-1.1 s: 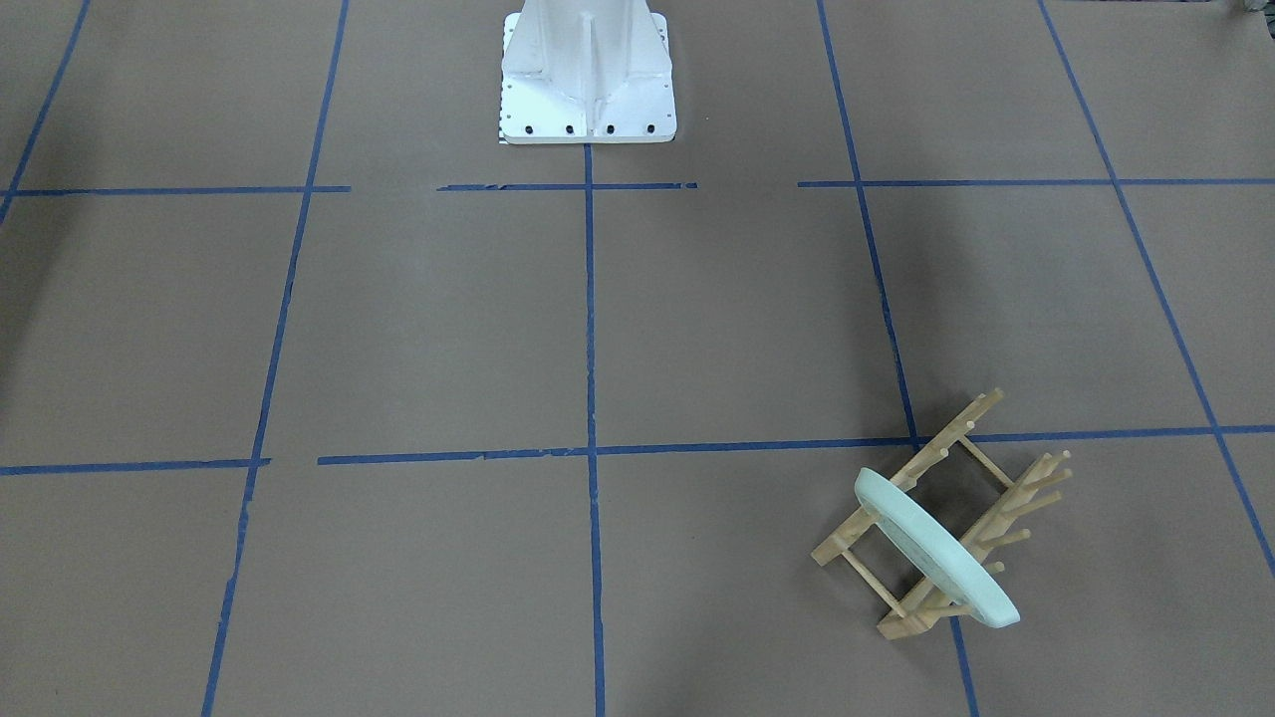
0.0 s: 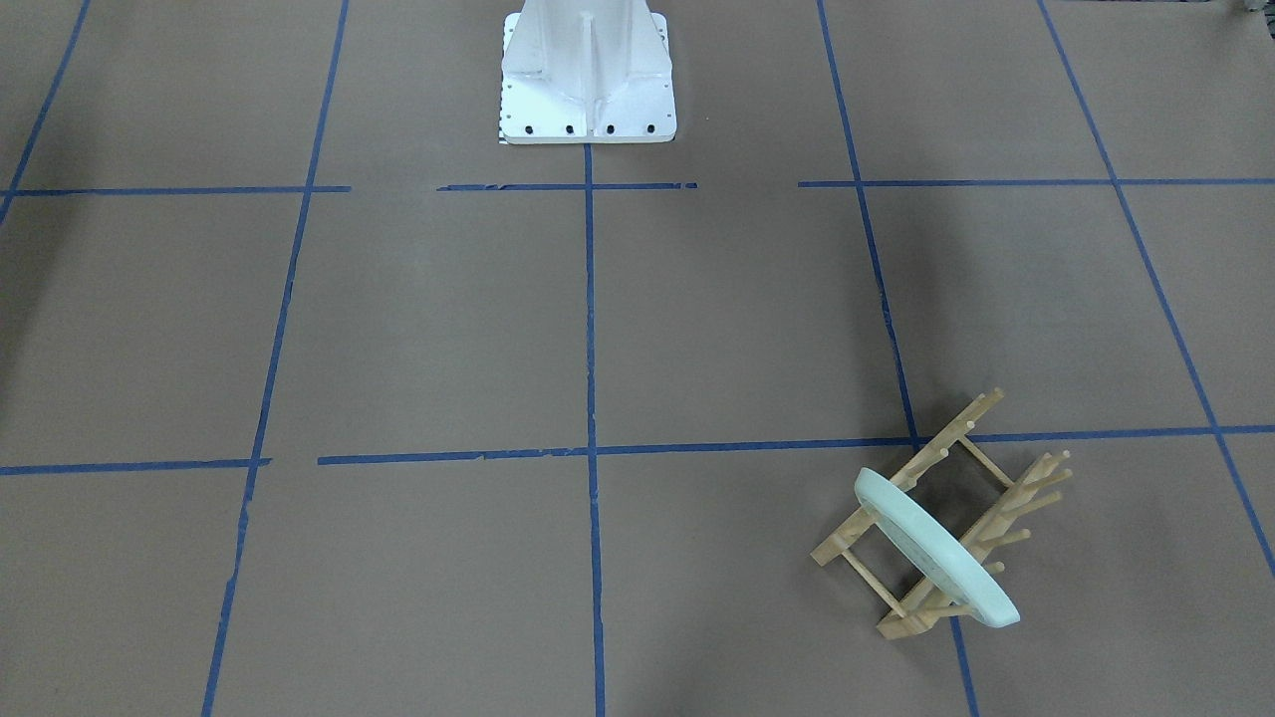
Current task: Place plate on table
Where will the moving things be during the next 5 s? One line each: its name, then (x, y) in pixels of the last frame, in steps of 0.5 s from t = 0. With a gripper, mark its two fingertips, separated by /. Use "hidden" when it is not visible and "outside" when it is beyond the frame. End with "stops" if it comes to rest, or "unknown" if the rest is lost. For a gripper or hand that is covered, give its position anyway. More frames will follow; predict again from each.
pale green plate: (936, 548) (936, 548) (936, 548) (936, 548) (936, 549) (936, 553) (936, 556) (934, 537) (929, 506) (863, 434) (797, 361)
robot's left gripper: outside outside (1211, 446)/(1180, 458) (1087, 498)/(1070, 511) (995, 519)/(986, 536) (981, 545)/(975, 561) (947, 566)/(944, 572) (936, 551)/(936, 551) (924, 467)/(924, 467) (784, 404)/(783, 405) (708, 344)/(707, 346)

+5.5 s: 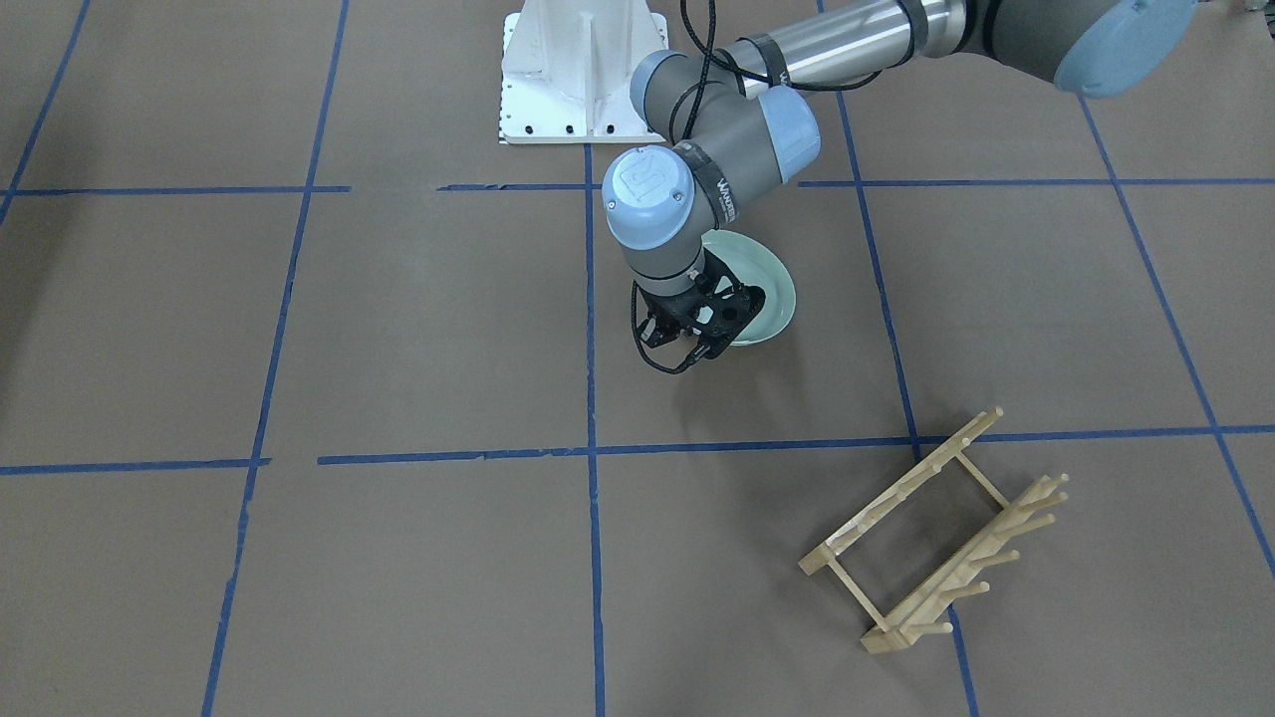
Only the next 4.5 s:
robot's left gripper: (690, 331)/(689, 333) (708, 319)/(680, 345) (823, 343)/(751, 382) (1207, 379)/(1108, 389) outside outside outside outside outside outside

